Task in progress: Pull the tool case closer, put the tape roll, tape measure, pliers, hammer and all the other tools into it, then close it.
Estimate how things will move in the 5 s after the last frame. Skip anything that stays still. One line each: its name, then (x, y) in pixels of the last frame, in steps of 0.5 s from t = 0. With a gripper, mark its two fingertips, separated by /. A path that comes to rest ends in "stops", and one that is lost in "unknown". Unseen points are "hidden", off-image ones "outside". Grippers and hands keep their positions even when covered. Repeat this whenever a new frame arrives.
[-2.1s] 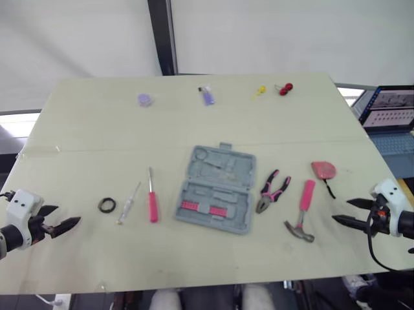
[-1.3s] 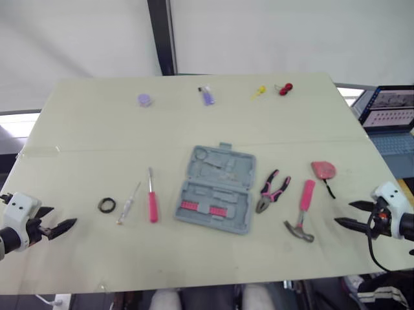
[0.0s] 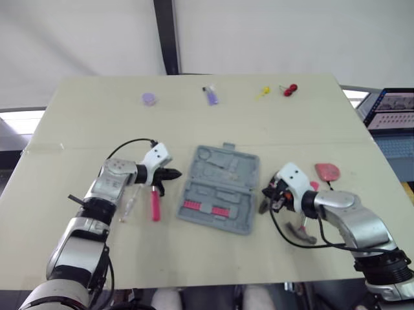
gray tool case: (219, 190) (221, 190) (221, 190) (215, 200) (214, 222) (214, 242) (214, 250) stops
left gripper: (182, 174)/(179, 172) (191, 174)/(190, 172) (195, 176)/(192, 174) (187, 190)/(184, 188) (182, 214)/(179, 212) (178, 236)/(176, 233) (176, 245)/(174, 243) (177, 247)/(174, 245) (177, 247)/(174, 245) (175, 249)/(171, 246) (117, 228)/(101, 224)
right gripper: (261, 191)/(265, 189) (256, 189)/(259, 189) (252, 191)/(255, 190) (245, 199)/(248, 198) (246, 218)/(249, 217) (246, 235)/(249, 234) (246, 242)/(249, 241) (247, 244)/(250, 242) (247, 245)/(250, 243) (257, 244)/(259, 242) (313, 225)/(327, 222)

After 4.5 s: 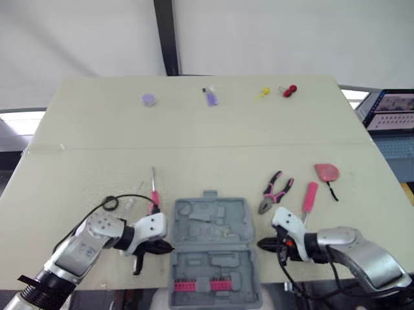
black tape roll: (110, 203) (110, 203) (110, 203) (105, 206) (109, 204) (105, 206) (105, 206) (105, 206) (105, 206) (105, 205) (131, 184)
left gripper: (175, 249)/(171, 246) (117, 228)/(101, 224) (60, 207)/(30, 202) (67, 203)/(38, 200) (116, 213)/(104, 198) (112, 209)/(107, 200) (115, 210)/(109, 201) (116, 212)/(109, 205) (111, 207)/(109, 205) (111, 206)/(109, 203) (138, 187)/(135, 184)
right gripper: (257, 244)/(259, 242) (313, 225)/(327, 222) (369, 205)/(395, 202) (369, 196)/(396, 192) (241, 202)/(248, 172) (202, 209)/(208, 177) (197, 213)/(203, 180) (199, 215)/(204, 182) (199, 216)/(204, 183) (199, 217)/(205, 184) (207, 208)/(214, 176)

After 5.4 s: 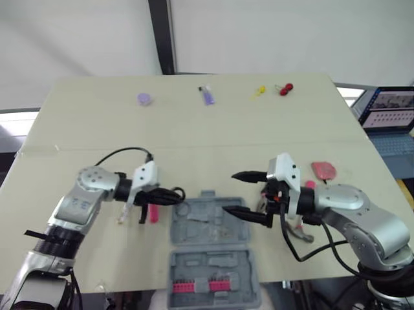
black tape roll: (177, 194) (182, 206) stops
left gripper: (183, 200)/(180, 196) (188, 210)/(186, 206) (189, 211)/(187, 207) (190, 212)/(188, 208) (190, 213)/(189, 206) (190, 214)/(191, 204) (190, 208)/(192, 198) (192, 212)/(194, 201) (190, 215)/(191, 204) (190, 212)/(191, 204) (132, 194)/(116, 176)
right gripper: (221, 207)/(231, 176) (226, 209)/(239, 180) (227, 210)/(239, 181) (227, 211)/(240, 182) (227, 211)/(240, 183) (227, 212)/(239, 183) (228, 212)/(240, 183) (231, 209)/(243, 180) (231, 208)/(244, 179) (235, 203)/(248, 176) (341, 204)/(363, 195)

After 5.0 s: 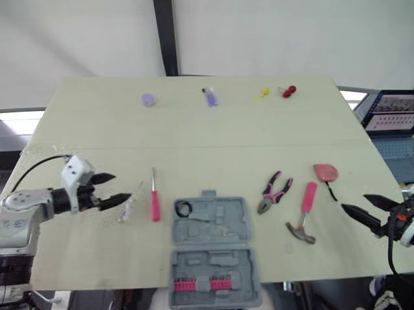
pink tape measure: (326, 173) (327, 173) (327, 173) (328, 174) (329, 174) (329, 174) (333, 181) (345, 200) (352, 238) (354, 247) (354, 247)
left gripper: (132, 194)/(116, 176) (59, 205)/(29, 201) (129, 205)/(107, 192) (198, 205)/(185, 182) (243, 207)/(234, 177) (245, 207)/(236, 178) (245, 214)/(238, 184) (238, 232)/(235, 201) (235, 242)/(237, 210) (235, 245)/(239, 212) (217, 258)/(227, 223)
right gripper: (341, 204)/(363, 195) (370, 205)/(397, 203) (351, 198)/(369, 197) (331, 191)/(340, 190) (321, 188)/(324, 187) (323, 188)/(327, 187) (330, 195)/(333, 194) (345, 216)/(349, 214) (351, 256)/(354, 255) (347, 267)/(351, 266) (365, 269)/(365, 236)

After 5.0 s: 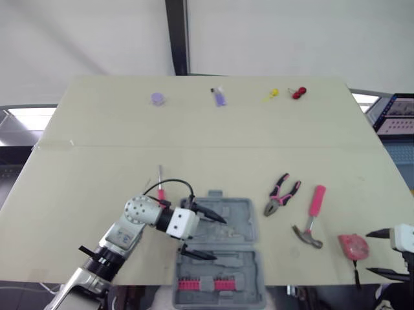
pink tape measure: (354, 247) (352, 245) (350, 243) (350, 243) (350, 243) (350, 244) (343, 241) (304, 224) (265, 206) (249, 201) (242, 203)
left gripper: (217, 258)/(227, 223) (221, 256)/(229, 221) (223, 254)/(230, 219) (224, 254)/(230, 218) (225, 253)/(231, 218) (225, 253)/(232, 217) (224, 251)/(229, 216) (213, 243)/(213, 210) (201, 235)/(198, 203) (199, 230)/(194, 200) (199, 229)/(193, 200)
right gripper: (365, 269)/(365, 236) (359, 266)/(349, 233) (358, 262)/(348, 229) (355, 262)/(346, 229) (353, 261)/(344, 229) (352, 260)/(344, 230) (345, 254)/(338, 229) (305, 236)/(301, 212) (265, 218)/(264, 195) (248, 212)/(247, 190) (243, 215)/(239, 192)

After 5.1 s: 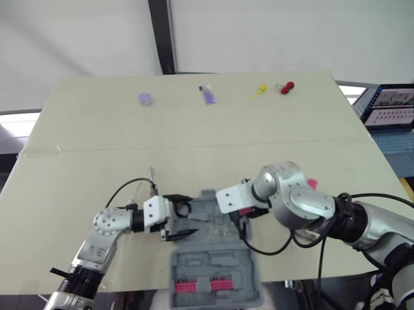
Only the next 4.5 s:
pink tape measure: (241, 204) (238, 207) (235, 209) hidden (243, 200) (230, 201) (231, 204) (233, 206) (232, 211) (235, 212)
right gripper: (242, 216)/(238, 193) (239, 218)/(234, 195) (238, 221)/(232, 197) (242, 220)/(237, 197) (244, 212)/(240, 189) (231, 212)/(227, 190) (233, 215)/(228, 193) (235, 217)/(230, 194) (234, 222)/(229, 200) (237, 223)/(232, 200)

